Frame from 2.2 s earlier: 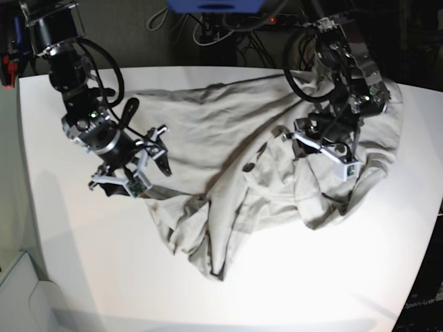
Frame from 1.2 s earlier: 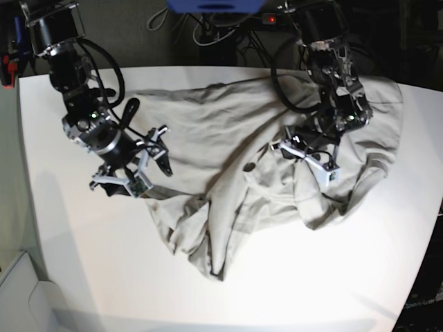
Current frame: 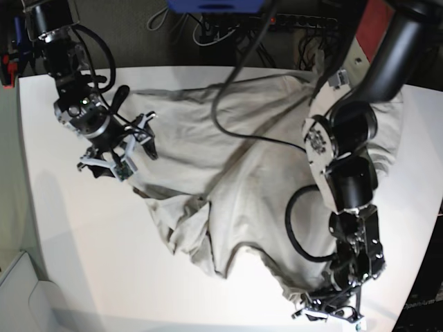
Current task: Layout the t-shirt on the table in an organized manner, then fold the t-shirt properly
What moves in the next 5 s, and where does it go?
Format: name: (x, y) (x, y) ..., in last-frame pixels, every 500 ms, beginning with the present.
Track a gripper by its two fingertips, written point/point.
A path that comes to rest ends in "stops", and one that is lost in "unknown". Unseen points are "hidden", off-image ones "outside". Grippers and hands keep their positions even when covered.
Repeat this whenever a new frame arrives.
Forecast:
light grey t-shirt: (267, 172) (267, 173) (267, 174) (268, 174) (270, 174) (270, 174) (270, 174) (269, 174) (263, 177) (257, 179) (253, 181)
robot's left gripper: (311, 317)/(310, 317) (334, 291)/(297, 302) (351, 210)/(314, 217) (364, 199)/(329, 206) (380, 204)/(345, 211) (378, 202)/(343, 208) (374, 194)/(339, 200) (374, 194)/(339, 201) (371, 192)/(336, 198) (372, 188)/(336, 194) (380, 205)/(343, 210)
robot's right gripper: (155, 159)/(130, 175) (145, 158)/(118, 174) (140, 160)/(113, 175) (151, 187)/(124, 202) (187, 201)/(162, 217) (200, 212)/(175, 225) (218, 215)/(194, 230) (212, 210)/(189, 222) (193, 232)/(191, 233) (125, 311)/(123, 311) (119, 294)/(98, 298)

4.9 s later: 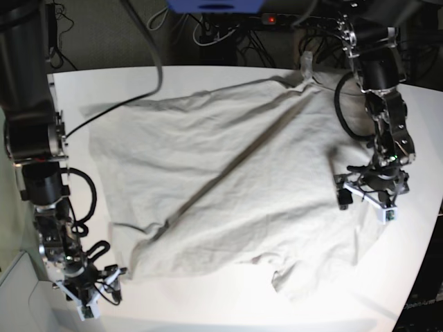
light grey t-shirt: (253, 181) (253, 181) (253, 181) (253, 181) (253, 181) (254, 180) (263, 173) stops
robot's left gripper: (377, 201)/(341, 207) (384, 183)/(344, 183) (393, 136)/(357, 144) (400, 105)/(365, 113) (396, 81)/(363, 90) (398, 85)/(366, 95) (391, 87)/(380, 90) (388, 91)/(386, 91) (384, 111)/(382, 112) stops
robot's right gripper: (120, 299)/(99, 302) (121, 257)/(98, 262) (129, 200)/(104, 207) (123, 173)/(97, 180) (123, 154)/(98, 162) (121, 154)/(96, 161) (121, 148)/(96, 155) (124, 128)/(99, 136) (129, 117)/(105, 126) (139, 98)/(112, 111) (135, 86)/(109, 98)

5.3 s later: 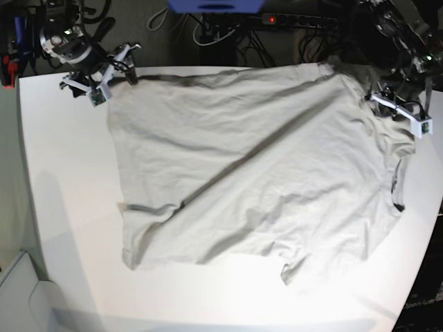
light grey t-shirt: (264, 170) (264, 172) (259, 182) (239, 212) (219, 247) (203, 279) (192, 281) (185, 265) (188, 251) (191, 240) (193, 228)
robot's left gripper: (385, 112)/(383, 113) (388, 118)/(387, 118) (395, 150)/(394, 150) (404, 211)/(403, 211) (381, 289)/(379, 289) outside outside outside outside (332, 314)/(330, 314) (351, 309)/(329, 318)
robot's right gripper: (136, 85)/(111, 97) (123, 101)/(122, 101) (102, 145)/(101, 146) (54, 213)/(52, 213) (34, 265)/(33, 265) (11, 318)/(9, 318) outside outside outside (69, 313)/(68, 313) (87, 309)/(73, 309)

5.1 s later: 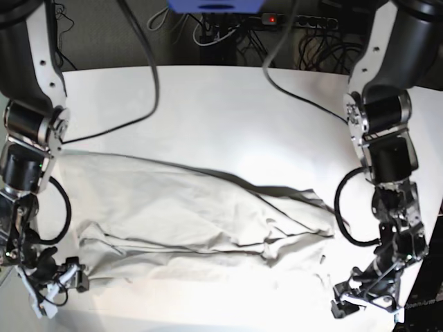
light grey t-shirt: (194, 225) (194, 225) (194, 225) (195, 225) (205, 219) (216, 206) (218, 203) (224, 207) (230, 200) stops
robot's left gripper: (357, 306)/(334, 315) (356, 211)/(336, 219) (331, 211)/(312, 221) (315, 212)/(303, 218) (326, 198)/(325, 199) (350, 178)/(348, 179) (350, 177)/(349, 177) (357, 177)/(355, 178) (368, 197)/(366, 198) (371, 217)/(370, 218) (363, 233)/(349, 242)
robot's right gripper: (88, 291)/(70, 292) (90, 235)/(70, 241) (109, 180)/(86, 189) (106, 168)/(84, 177) (93, 169)/(71, 177) (99, 152)/(80, 158) (106, 148)/(88, 153) (99, 165)/(96, 166) (80, 207)/(77, 209) (107, 183)/(104, 185) (118, 145)/(105, 151)

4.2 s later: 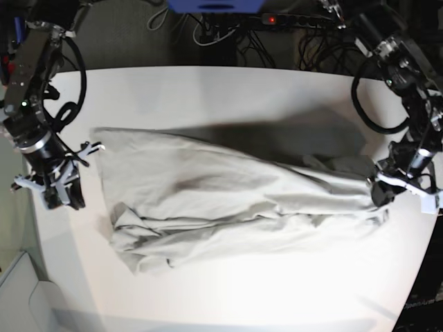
light grey t-shirt: (230, 198) (230, 198) (231, 198) (232, 198) (232, 198) (232, 198) (235, 196) (244, 192) (244, 192) (250, 195) (264, 201)
robot's left gripper: (377, 202)/(376, 203) (362, 231)/(360, 232) (368, 226)/(343, 242) (380, 168)/(354, 183) (352, 173)/(328, 183) (352, 183)/(351, 184) (396, 218)/(395, 218) (406, 193)/(406, 194) (403, 187)/(403, 187) (402, 180)/(402, 180) (423, 194)/(422, 194)
robot's right gripper: (85, 204)/(82, 205) (113, 167)/(105, 171) (119, 139)/(106, 145) (119, 139)/(106, 146) (120, 139)/(107, 145) (119, 138)/(106, 144) (123, 130)/(110, 136) (133, 112)/(112, 122) (144, 113)/(124, 124) (143, 126)/(141, 127) (120, 177)/(119, 178)

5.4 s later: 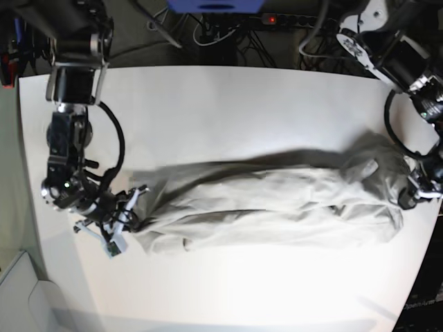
light grey t-shirt: (273, 204) (274, 202) (275, 200) (276, 199) (279, 199) (280, 199) (282, 200) (273, 221) (253, 248) (244, 242) (246, 246)
robot's left gripper: (405, 206)/(404, 207) (403, 194)/(402, 194) (408, 185)/(408, 185) (429, 175)/(429, 176) (428, 172)/(428, 173) (428, 173)/(427, 173) (427, 172)/(427, 173) outside outside outside outside
robot's right gripper: (140, 225)/(139, 226) (152, 206)/(137, 216) (179, 164)/(158, 179) (177, 187)/(157, 202) (170, 198)/(149, 210) (159, 200)/(138, 212) (160, 213)/(154, 216) (109, 251)/(108, 251) (15, 307)/(14, 307) (10, 311)/(9, 311) (34, 311)/(34, 311)

